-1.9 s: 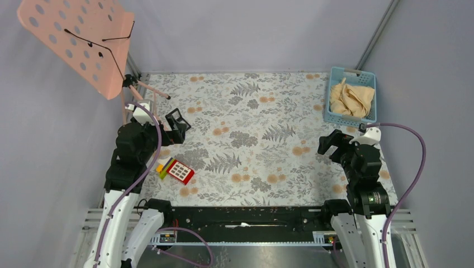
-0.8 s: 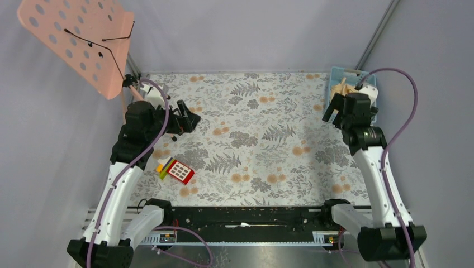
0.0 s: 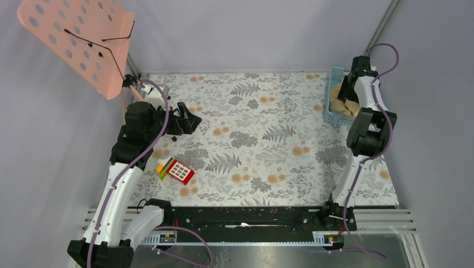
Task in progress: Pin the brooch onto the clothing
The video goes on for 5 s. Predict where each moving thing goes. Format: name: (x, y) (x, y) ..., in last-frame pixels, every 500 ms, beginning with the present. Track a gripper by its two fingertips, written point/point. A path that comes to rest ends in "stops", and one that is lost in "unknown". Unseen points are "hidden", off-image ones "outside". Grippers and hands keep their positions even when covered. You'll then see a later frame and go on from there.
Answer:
yellow T-shirt: (352, 99) (352, 99) (350, 99) (361, 89) (328, 96) (296, 125) (280, 158) stops
robot's left gripper: (181, 118)/(201, 118) (182, 118)/(201, 119) (182, 118)/(201, 118) (179, 118)/(198, 118) (178, 119)/(198, 118) (179, 117)/(198, 117) (188, 120)/(207, 121) (225, 154)/(242, 159) (232, 165)/(250, 168) (236, 160)/(252, 163) (244, 162)/(249, 163)
robot's right gripper: (347, 102)/(366, 107) (346, 106)/(359, 108) (357, 100)/(357, 100) (376, 55)/(376, 55) (347, 54)/(347, 54) (330, 60)/(330, 60) (301, 115)/(316, 124) (299, 154)/(312, 163) (295, 168)/(306, 176) (293, 170)/(303, 176) (289, 172)/(295, 175)

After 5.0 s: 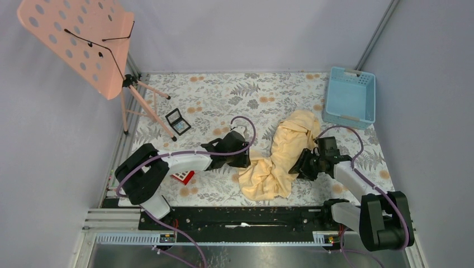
yellow T-shirt: (280, 158) (273, 148) (268, 139) (265, 145) (263, 155) (261, 163) (261, 163) (261, 163) (262, 162) (273, 122) (262, 113)
robot's left gripper: (243, 162)/(250, 163) (232, 147)/(232, 147) (198, 140)/(198, 140) (223, 167)/(223, 167) (240, 179)/(252, 194) (229, 141)/(247, 148) (247, 117)/(264, 119) (251, 118)/(265, 120) (261, 121)/(262, 122) (234, 77)/(234, 77) (216, 77)/(216, 77)
robot's right gripper: (289, 172)/(295, 176) (301, 158)/(301, 158) (319, 99)/(319, 99) (280, 92)/(280, 92) (255, 125)/(270, 125) (271, 155)/(283, 157) (263, 155)/(272, 158) (263, 157)/(266, 158) (269, 158)/(269, 158) (309, 108)/(309, 108) (334, 79)/(334, 79)

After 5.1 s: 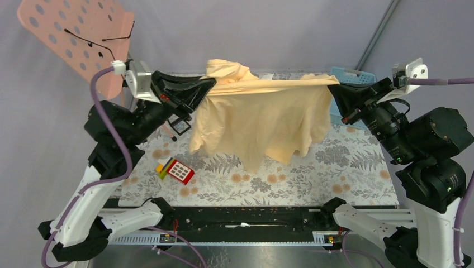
yellow T-shirt: (261, 113) (256, 126) (254, 140) (254, 141) (254, 141) (254, 141) (255, 139) (256, 138) (256, 138) (259, 138) (260, 138)
robot's left gripper: (212, 76)/(213, 76) (219, 64)/(220, 64) (209, 87)/(229, 84) (207, 151)/(227, 150) (204, 176)/(221, 175) (209, 180)/(218, 180) (216, 163)/(217, 163) (213, 159)/(214, 159) (208, 151)/(208, 151) (197, 149)/(216, 146) (191, 169)/(210, 165)
robot's right gripper: (332, 80)/(332, 80) (310, 65)/(310, 65) (285, 87)/(306, 86) (281, 149)/(301, 151) (280, 178)/(297, 180) (288, 177)/(288, 177) (293, 158)/(296, 158) (281, 176)/(297, 177) (300, 151)/(300, 151) (304, 152)/(325, 151) (290, 174)/(310, 178)

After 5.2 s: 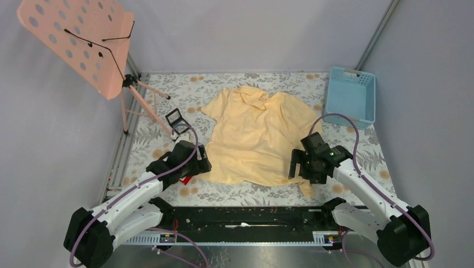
yellow T-shirt: (260, 138) (260, 138) (260, 138) (260, 137) (259, 136) (259, 133) (259, 125) stops
robot's left gripper: (192, 170)/(210, 166) (194, 175)/(211, 170) (191, 174)/(207, 170) (204, 168)/(204, 168) (189, 136)/(189, 136) (187, 140)/(188, 140) (184, 142)/(185, 142) (187, 145)/(188, 145) stops
robot's right gripper: (289, 177)/(309, 182) (288, 179)/(308, 184) (289, 179)/(307, 184) (290, 180)/(306, 184) (290, 182)/(306, 185) (286, 181)/(289, 182) (304, 138)/(318, 141) (294, 169)/(308, 174) (289, 162)/(299, 164) stops

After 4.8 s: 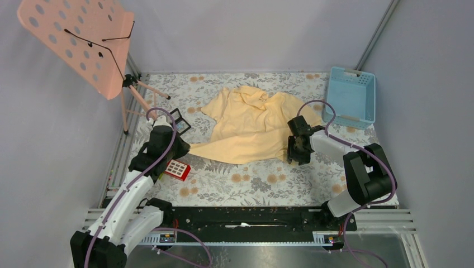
yellow T-shirt: (257, 127) (257, 127) (257, 121) (256, 105) (256, 96) (256, 127) (258, 128) (258, 85) (250, 97) (248, 124) (248, 137)
robot's left gripper: (188, 146)/(188, 145) (187, 146)/(188, 146) (187, 146)/(188, 145) (179, 128)/(180, 127) (117, 51)/(118, 51) (98, 38)/(99, 39) (178, 27)/(179, 27) outside (181, 102)/(182, 102) (194, 164)/(195, 164) (184, 188)/(199, 182)
robot's right gripper: (290, 162)/(299, 163) (288, 164)/(296, 165) (288, 164)/(290, 164) (310, 133)/(310, 133) (395, 60)/(395, 60) (426, 51)/(426, 51) (350, 27)/(350, 27) outside (333, 97)/(333, 97) (316, 161)/(316, 161) (313, 175)/(324, 180)

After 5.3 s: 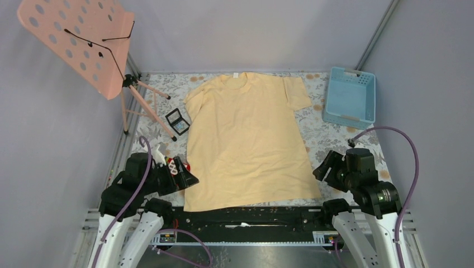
robot's left gripper: (180, 186)/(198, 180) (190, 147)/(208, 140) (181, 134)/(201, 128) (178, 123)/(192, 118) (174, 126)/(187, 121) (174, 130)/(185, 124) (175, 129)/(184, 124) (175, 128)/(185, 123) (176, 127)/(182, 124) (177, 124)/(181, 122) (173, 126)/(182, 122)
robot's right gripper: (314, 171)/(328, 178) (300, 150)/(318, 157) (289, 145)/(305, 151) (287, 145)/(302, 150) (287, 147)/(303, 151) (288, 149)/(303, 154) (288, 150)/(303, 155) stops

